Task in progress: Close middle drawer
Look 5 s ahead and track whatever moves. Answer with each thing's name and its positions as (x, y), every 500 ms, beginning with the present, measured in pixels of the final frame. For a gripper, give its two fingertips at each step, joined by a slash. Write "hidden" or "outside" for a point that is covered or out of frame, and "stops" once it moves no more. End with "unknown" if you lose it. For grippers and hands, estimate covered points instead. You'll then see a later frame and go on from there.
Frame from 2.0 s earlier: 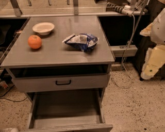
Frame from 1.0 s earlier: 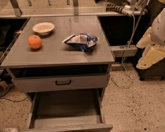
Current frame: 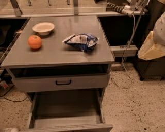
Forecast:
robot gripper: (138, 54)/(139, 57) (143, 77)/(145, 80) (148, 101)/(150, 104) (144, 106)/(146, 109) (133, 121)/(134, 125) (129, 128)/(130, 130) (123, 131)/(125, 131) outside outside outside outside

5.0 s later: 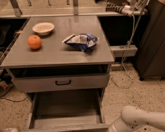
gray drawer with black handle: (67, 111) (67, 111) (67, 111) (67, 111) (67, 111) (67, 109) (66, 106) stops
robot gripper: outside (102, 131)/(103, 131) (101, 131)/(103, 131) (101, 131)/(103, 131) (100, 131)/(102, 131) outside outside outside (102, 131)/(103, 131) (100, 131)/(102, 131) (97, 131)/(99, 131)

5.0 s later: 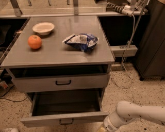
gray drawer with black handle: (66, 105) (66, 105) (66, 105) (66, 105) (66, 105) (66, 101) (66, 97) stops
robot gripper: (97, 131)/(99, 131) (94, 126)/(96, 128) (92, 122)/(93, 125) (91, 121)/(92, 123) (91, 121)/(92, 123) (90, 126)/(91, 128) (88, 131)/(90, 131) (89, 130)/(90, 131) (89, 125)/(91, 127) (90, 121)/(91, 123) (89, 118)/(91, 120)

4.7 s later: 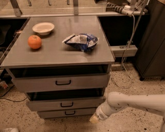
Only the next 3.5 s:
robot gripper: (90, 120)/(92, 122) (89, 117)/(90, 119) (88, 114)/(89, 115) (87, 110)/(88, 112) (86, 108)/(88, 110) (87, 107)/(88, 108) (87, 107)/(88, 108) (86, 109)/(88, 110)

